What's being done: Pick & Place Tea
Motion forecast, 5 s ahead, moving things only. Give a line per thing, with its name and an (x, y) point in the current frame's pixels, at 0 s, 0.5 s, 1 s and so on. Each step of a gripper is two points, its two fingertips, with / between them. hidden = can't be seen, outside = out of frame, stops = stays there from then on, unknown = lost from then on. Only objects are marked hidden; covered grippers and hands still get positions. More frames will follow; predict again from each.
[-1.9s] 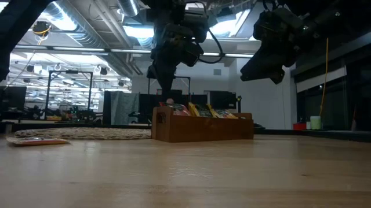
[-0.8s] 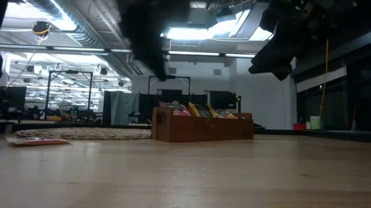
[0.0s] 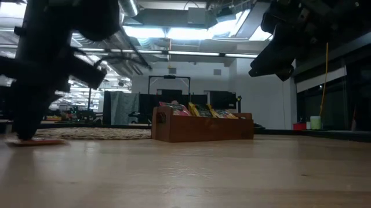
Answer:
orange tea packet: (37, 142) (128, 150) (217, 153) (217, 153) (220, 144) (222, 138) (223, 138) (228, 136) (231, 120) (236, 93) (238, 85)
robot's left gripper: (30, 135)/(28, 136) (99, 150)/(99, 150) (213, 92)/(213, 92) (189, 120)/(189, 120) (199, 134)/(199, 134) (193, 165)/(193, 165) (195, 165)/(195, 165) (195, 165)/(195, 165) (196, 165)/(196, 165) (197, 164)/(197, 163) (203, 159)/(204, 159)
robot's right gripper: (251, 68)/(250, 74) (251, 67)/(249, 74) (258, 57)/(255, 66) (255, 82)/(254, 87) (247, 98)/(247, 101) (248, 107)/(248, 113) (244, 113)/(246, 138) (231, 102)/(231, 117) (243, 117)/(243, 118) (246, 88)/(246, 88) (240, 64)/(240, 64)

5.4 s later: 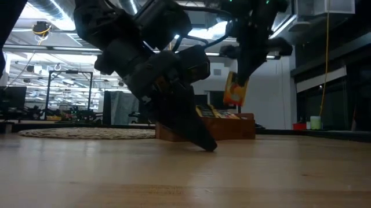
orange tea packet: (236, 89) (235, 112) (234, 110) (230, 104) (230, 113) hidden hidden hidden hidden hidden hidden
robot's left gripper: (206, 157)/(206, 156) (203, 159)/(203, 159) (202, 158)/(203, 158) (194, 146)/(194, 147) (179, 137)/(179, 138) (174, 140)/(175, 140) (167, 121)/(167, 121) (165, 114)/(165, 114) (166, 107)/(166, 107) (166, 109)/(166, 109) (167, 98)/(168, 98)
robot's right gripper: (240, 81)/(240, 81) (242, 105)/(242, 105) (241, 103)/(241, 103) (230, 91)/(230, 91) (234, 106)/(234, 106) (219, 104)/(214, 102) (222, 97)/(214, 94) (241, 59)/(236, 65) (277, 19)/(266, 31) outside/(311, 13) (322, 22)/(305, 31)

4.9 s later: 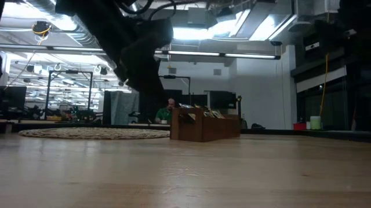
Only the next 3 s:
robot's left gripper: (166, 106)/(167, 106) (155, 69)/(155, 68) (150, 16)/(150, 15) (128, 8)/(128, 7) (104, 30)/(104, 29) (95, 39)/(95, 39) (87, 45)/(86, 44)
robot's right gripper: (342, 11)/(318, 22) (311, 46)/(297, 54) (318, 51)/(304, 57) stops

